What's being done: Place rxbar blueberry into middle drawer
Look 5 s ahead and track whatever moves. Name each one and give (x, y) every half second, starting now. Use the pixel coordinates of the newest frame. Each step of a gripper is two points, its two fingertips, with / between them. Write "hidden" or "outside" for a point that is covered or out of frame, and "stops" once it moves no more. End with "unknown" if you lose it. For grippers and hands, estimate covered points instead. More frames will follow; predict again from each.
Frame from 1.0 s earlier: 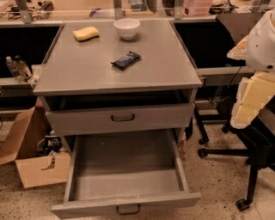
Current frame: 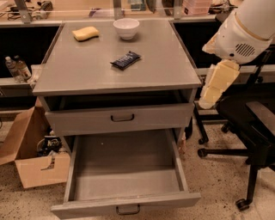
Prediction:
robot gripper with yellow fingers: (204, 107)/(203, 49) (183, 92)/(187, 43) (161, 78)/(172, 37) (144, 65)/(159, 32) (132, 58)/(150, 31) (120, 61)/(136, 39) (113, 65)/(127, 46) (112, 67)/(123, 50) (111, 67)/(122, 52) (112, 69)/(123, 56) (112, 70)/(123, 58)

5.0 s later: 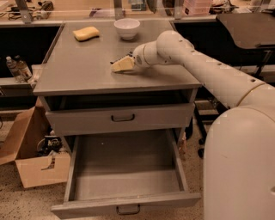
dark blue snack bar: (126, 61) (127, 59) (135, 54) (143, 51) (146, 55) (147, 71) (149, 94) (146, 114) (138, 138) (133, 160) (132, 168)
robot gripper with yellow fingers: (112, 70)/(123, 58) (117, 64)/(126, 56) (125, 58)/(136, 48) (134, 56)/(147, 43) (137, 61)/(150, 46) (138, 79)/(149, 61) (140, 104)/(148, 83) (138, 125)/(146, 103) (131, 148)/(138, 126) (126, 168)/(133, 150) (125, 176)/(132, 159)

